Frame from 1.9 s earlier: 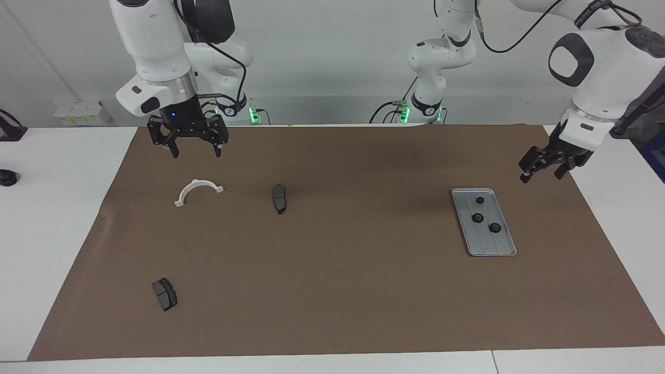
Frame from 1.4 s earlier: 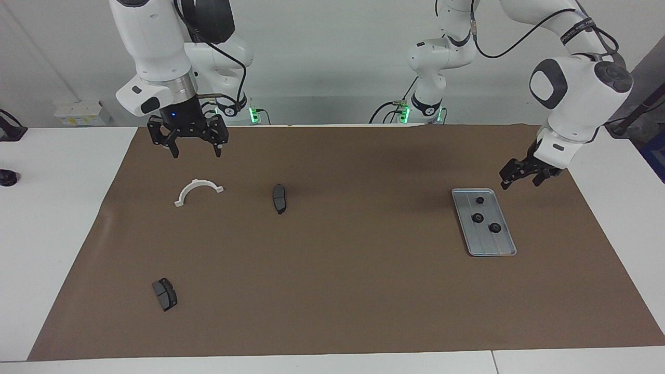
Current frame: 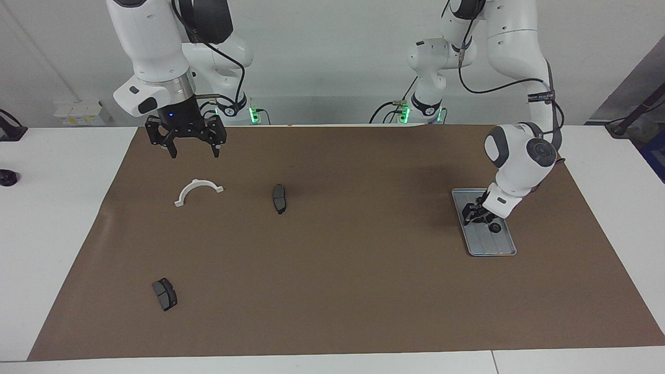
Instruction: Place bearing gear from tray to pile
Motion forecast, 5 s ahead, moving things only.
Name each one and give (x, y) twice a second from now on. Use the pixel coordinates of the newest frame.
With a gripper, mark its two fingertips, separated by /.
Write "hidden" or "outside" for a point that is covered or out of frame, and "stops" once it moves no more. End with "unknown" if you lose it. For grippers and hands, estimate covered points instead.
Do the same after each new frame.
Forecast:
black bearing gear: (477, 218) (477, 218) (477, 218) (474, 221) (394, 217) (344, 208) stops
robot's left gripper: (467, 224)/(487, 221) (468, 221)/(484, 218) (470, 219)/(480, 218) (471, 224)/(480, 222) (391, 219)/(400, 216) (337, 203)/(347, 201) (337, 212)/(361, 207) (414, 230)/(438, 222) (483, 228)/(506, 223) (487, 227)/(507, 223) (490, 227)/(509, 223)
robot's right gripper: (175, 155)/(214, 155) (175, 155)/(214, 155) (175, 155)/(214, 155) (175, 155)/(214, 155) (173, 155)/(212, 155) (170, 155)/(209, 156) (175, 157)/(214, 157) (223, 171)/(259, 167) (287, 193)/(319, 189) (318, 204)/(347, 202) (325, 214)/(353, 212)

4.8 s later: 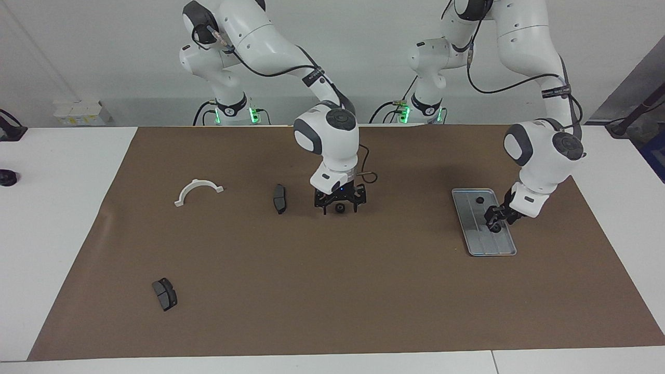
black bearing gear: (340, 208) (340, 208) (340, 208) (339, 208) (297, 223) (249, 238) (211, 243) (192, 246) stops
black bearing gear: (495, 228) (495, 228) (495, 228) (494, 228) (451, 230) (388, 222) (357, 211) stops
robot's left gripper: (490, 227)/(509, 223) (488, 228)/(506, 224) (487, 228)/(502, 226) (489, 229)/(498, 227) (469, 235)/(479, 233) (385, 224)/(394, 222) (350, 212)/(365, 209) (398, 232)/(418, 226) (468, 221)/(488, 219) (478, 205)/(497, 204) (473, 201)/(491, 201)
robot's right gripper: (325, 214)/(353, 212) (326, 212)/(352, 210) (330, 211)/(351, 209) (335, 212)/(345, 211) (296, 225)/(307, 225) (244, 240)/(255, 241) (198, 246)/(209, 247) (183, 246)/(195, 247) (189, 239)/(220, 240) (258, 224)/(289, 222) (305, 207)/(334, 205)

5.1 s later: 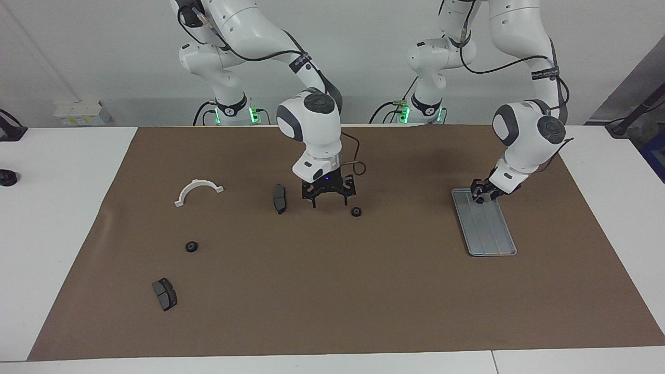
black bearing gear: (356, 212) (356, 212) (356, 212) (356, 212) (353, 215) (302, 221) (252, 224) (234, 221) stops
small black bearing gear: (480, 199) (480, 199) (480, 199) (480, 199) (480, 202) (456, 206) (396, 202) (363, 211) stops
robot's left gripper: (475, 200)/(492, 199) (476, 200)/(492, 200) (473, 200)/(488, 200) (476, 200)/(484, 200) (478, 202)/(484, 202) (459, 206)/(466, 205) (391, 202)/(398, 201) (358, 212)/(367, 211) (392, 221)/(419, 216) (473, 202)/(501, 198) (493, 167)/(524, 163)
robot's right gripper: (315, 206)/(344, 204) (343, 208)/(369, 206) (346, 213)/(367, 210) (349, 215)/(365, 213) (349, 218)/(359, 217) (300, 224)/(311, 225) (243, 227)/(254, 228) (226, 223)/(237, 223) (221, 214)/(250, 213) (275, 203)/(304, 200) (323, 200)/(351, 197)

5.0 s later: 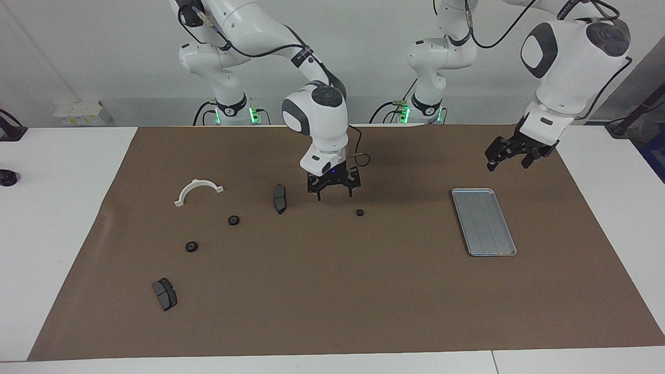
small black bearing gear: (359, 213) (359, 213) (359, 213) (359, 213) (348, 219) (301, 235) (246, 251) (238, 255) stops
robot's right gripper: (320, 200)/(349, 196) (348, 207)/(374, 204) (354, 213)/(369, 211) (354, 215)/(366, 214) (353, 218)/(360, 217) (292, 239)/(300, 239) (237, 253)/(245, 253) (218, 252)/(241, 253) (197, 214)/(231, 218) (179, 171)/(218, 173) (170, 155)/(209, 158)

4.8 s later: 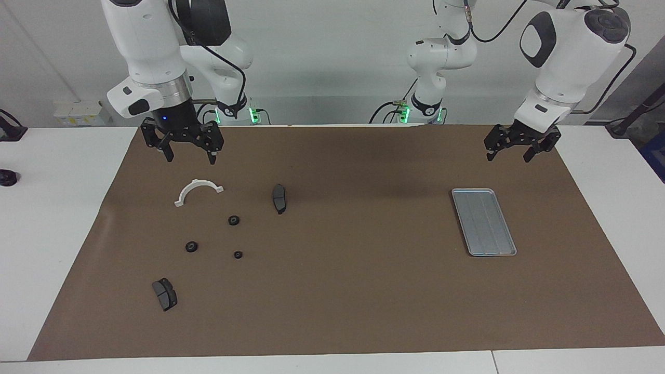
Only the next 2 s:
robot's right gripper: (171, 159)/(211, 161) (164, 146)/(203, 149) (158, 137)/(197, 140) (161, 137)/(199, 139) (167, 139)/(205, 141)

